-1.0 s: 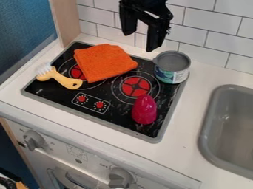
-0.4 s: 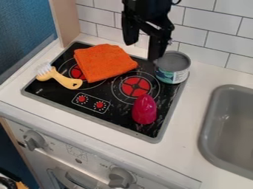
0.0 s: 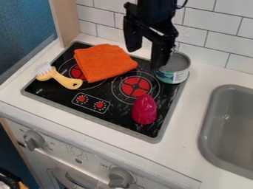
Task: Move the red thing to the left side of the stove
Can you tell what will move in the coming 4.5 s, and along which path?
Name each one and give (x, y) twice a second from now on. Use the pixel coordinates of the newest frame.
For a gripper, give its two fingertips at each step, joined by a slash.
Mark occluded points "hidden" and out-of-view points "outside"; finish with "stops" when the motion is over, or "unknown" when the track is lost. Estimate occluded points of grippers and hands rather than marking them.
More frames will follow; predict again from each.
red egg-shaped toy: (144, 110) (144, 110) (144, 110) (144, 110) (144, 110) (143, 107) (129, 86) (88, 56) (68, 53) (60, 59)
black robot gripper: (133, 51)/(155, 69) (140, 69)/(162, 90) (140, 86)/(160, 110) (135, 99)/(154, 123) (135, 104)/(151, 126) (134, 104)/(148, 121) (119, 85)/(137, 98) (77, 63)/(97, 68) (55, 58)/(77, 63) (46, 62)/(69, 67)

